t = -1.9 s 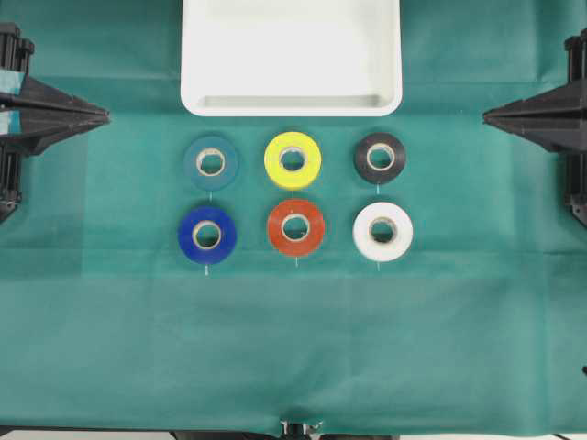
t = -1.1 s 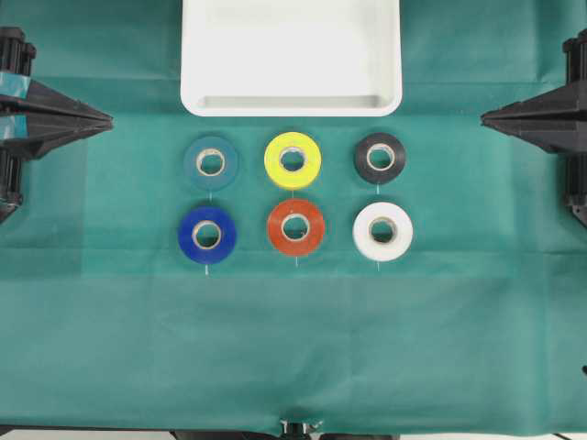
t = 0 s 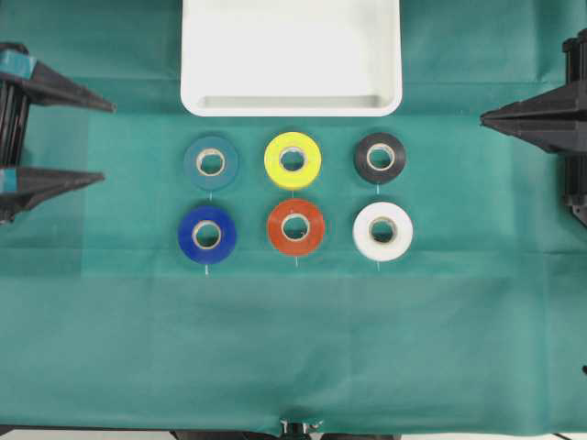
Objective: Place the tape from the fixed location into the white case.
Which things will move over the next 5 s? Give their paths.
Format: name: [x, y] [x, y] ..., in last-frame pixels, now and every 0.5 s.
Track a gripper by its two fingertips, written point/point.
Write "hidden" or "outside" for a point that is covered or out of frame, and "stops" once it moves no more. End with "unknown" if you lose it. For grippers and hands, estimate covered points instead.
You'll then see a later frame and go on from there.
robot's left gripper: [116, 104]/[104, 187] [114, 143]/[91, 226] [115, 143]/[91, 227] [159, 152]/[137, 236] [200, 163]/[179, 246] [198, 173]/[180, 251] [194, 189]/[181, 264] [184, 191]/[173, 265] [190, 201]/[178, 273] [196, 212]/[186, 278] [204, 224]/[193, 286]
robot's right gripper: [501, 129]/[501, 123] [497, 130]/[496, 125] [497, 130]/[496, 125] [497, 130]/[496, 125] [497, 130]/[496, 124] [496, 130]/[496, 125] [496, 131]/[495, 126] [496, 131]/[495, 126] [495, 131]/[495, 126] [491, 133]/[491, 127] [488, 134]/[487, 129]

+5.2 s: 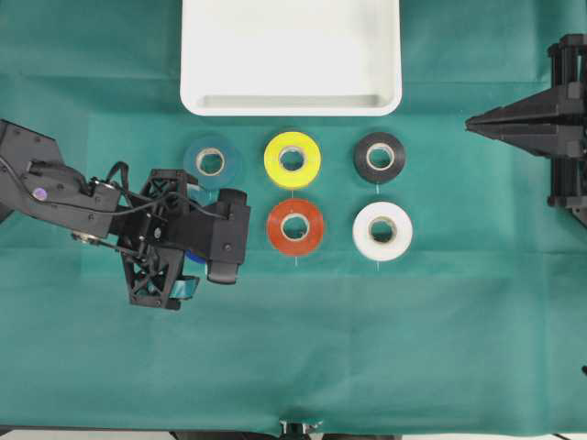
blue tape roll: [207, 235] [207, 235] [207, 235] [207, 235] [207, 235] [206, 234] [204, 233] [194, 223] hidden hidden hidden
robot's left gripper: [203, 225]/[193, 286] [210, 229]/[201, 288] [210, 230]/[201, 288] [207, 250]/[204, 265] [208, 251]/[205, 265] [209, 251]/[207, 266] [206, 249]/[203, 264] [199, 244]/[196, 262] [188, 235]/[184, 254] stops

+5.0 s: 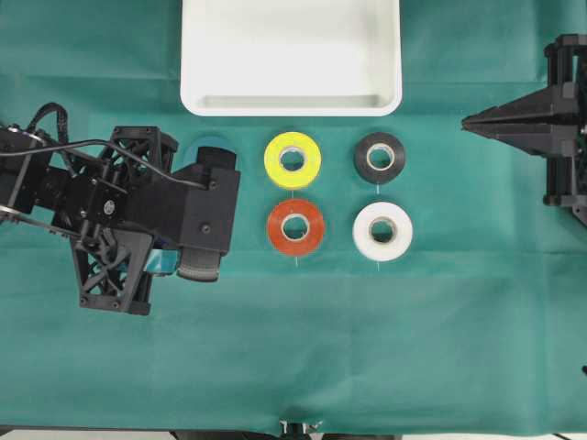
blue tape roll: hidden hidden [196, 112] [186, 59] [195, 46] [248, 39] [300, 27] [302, 25] [298, 29] [291, 37] [286, 41]
robot's left gripper: [186, 233]/[182, 253] [188, 224]/[185, 243] [197, 133]/[198, 151] [186, 67]/[190, 85] [191, 62]/[194, 80] [254, 54]/[256, 72] [304, 38]/[305, 56] [303, 37]/[304, 56] [305, 41]/[305, 59] [295, 52]/[297, 67] [291, 52]/[293, 67]

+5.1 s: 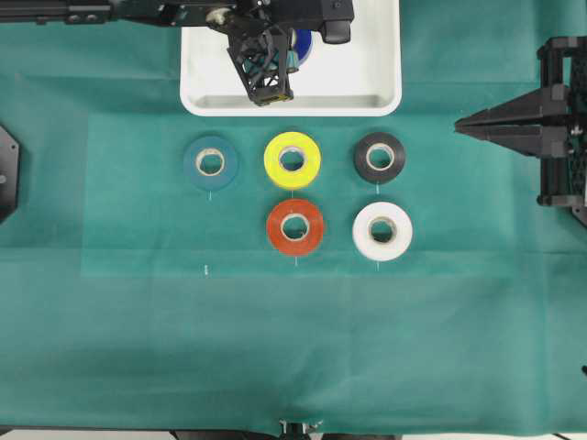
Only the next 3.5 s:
robot's left gripper: [291, 54]/[292, 69] [289, 57]/[291, 71] [291, 50]/[293, 80] [288, 42]/[292, 91] [285, 29]/[288, 83] [282, 16]/[285, 75] [278, 4]/[282, 67] [279, 6]/[282, 69]

